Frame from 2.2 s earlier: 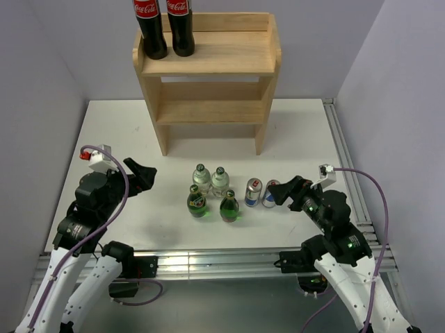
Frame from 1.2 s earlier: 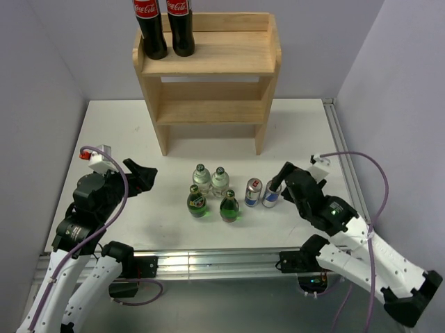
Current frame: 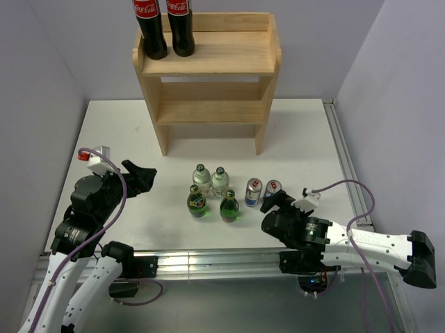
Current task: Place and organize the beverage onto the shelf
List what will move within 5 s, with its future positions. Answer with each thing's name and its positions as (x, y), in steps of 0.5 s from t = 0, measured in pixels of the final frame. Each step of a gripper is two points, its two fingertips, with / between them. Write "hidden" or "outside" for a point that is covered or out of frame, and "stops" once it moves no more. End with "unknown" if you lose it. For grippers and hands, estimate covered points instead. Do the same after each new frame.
Red Bull can: (271, 194) (271, 193) (273, 192) (272, 191) (272, 190) (271, 189) (270, 150) (252, 97) (248, 57) (252, 36) (255, 41)
robot's right gripper: (266, 199)/(285, 210) (264, 193)/(284, 204) (263, 191)/(283, 202) (263, 187)/(283, 197) (266, 187)/(279, 194) (265, 189)/(278, 196) (256, 155)/(273, 159) (231, 98)/(250, 92) (221, 40)/(241, 34) (240, 42)/(259, 38) (244, 48)/(262, 45)

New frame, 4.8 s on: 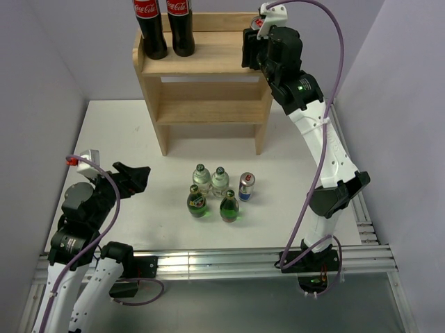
Red Bull can: (246, 187) (246, 187) (246, 187) (246, 187) (246, 187) (246, 187) (246, 187) (246, 187) (244, 185) (243, 182) (246, 177)
robot's right gripper: (243, 48)/(261, 45) (238, 48)/(263, 45) (236, 49)/(262, 46) (242, 64)/(269, 62) (249, 109)/(276, 107) (249, 179)/(271, 178) (250, 191)/(270, 195) (242, 192)/(262, 196) (233, 185)/(254, 188) (232, 180)/(250, 182) (235, 178)/(249, 179)

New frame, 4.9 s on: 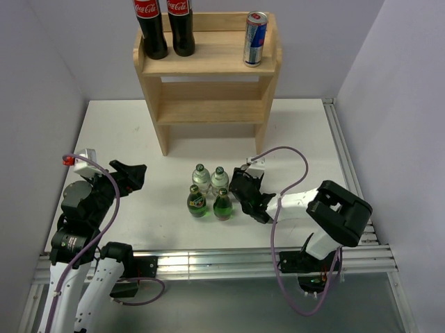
Red Bull can: (245, 180) (254, 153) (238, 81) (227, 57) hidden hidden (228, 46) (227, 45) (233, 42) (235, 40) (236, 40)
robot's right gripper: (234, 177)/(248, 179) (239, 151)/(255, 153) (222, 76)/(243, 74) (208, 55)/(229, 51) (224, 47)/(243, 45) (223, 44)/(243, 43) (219, 46)/(244, 45) (220, 48)/(244, 47) (224, 48)/(243, 47) stops

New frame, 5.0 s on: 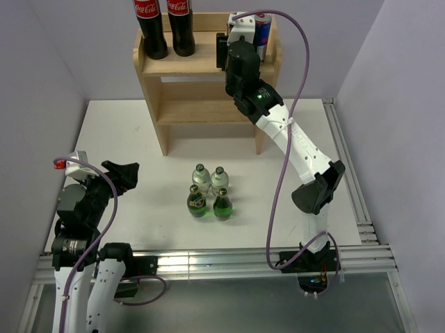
robot's right gripper: (224, 47)/(243, 47) (224, 47)/(243, 47) (219, 51)/(242, 51) (220, 55)/(243, 55) (219, 63)/(243, 63) (217, 111)/(241, 109) (225, 192)/(248, 185) (218, 230)/(240, 222) (213, 214)/(236, 210) (208, 203)/(230, 201) (209, 200)/(228, 199)

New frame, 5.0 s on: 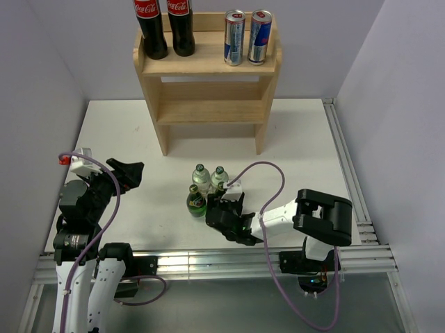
green glass bottle: (222, 199) (227, 203) (235, 182) (243, 144) (243, 112) (243, 102) stops
robot's right gripper: (209, 200)/(228, 199) (218, 209)/(238, 206) (222, 189)/(244, 187) (234, 131)/(257, 132) (232, 114)/(253, 114) (235, 105)/(255, 107) (234, 104)/(255, 107) (235, 103)/(256, 107) (234, 101)/(258, 107) stops

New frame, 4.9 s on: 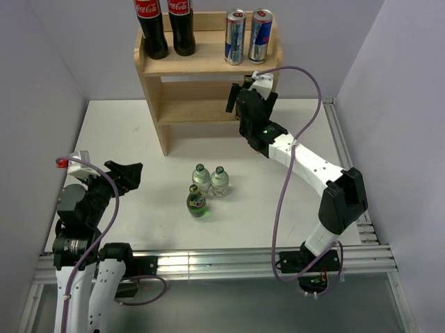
clear bottle with green cap: (220, 182) (220, 182) (220, 182) (220, 182) (220, 182) (220, 182) (220, 180) (222, 178) (228, 177) (213, 141) (182, 121)
robot's right gripper: (236, 98)/(260, 103) (235, 104)/(260, 108) (233, 120)/(258, 123) (228, 152)/(253, 153) (214, 199)/(235, 192) (210, 199)/(232, 193) (212, 186)/(234, 183) (211, 181)/(228, 178) (218, 182)/(235, 179) (199, 145)/(219, 142) (171, 129)/(191, 124)

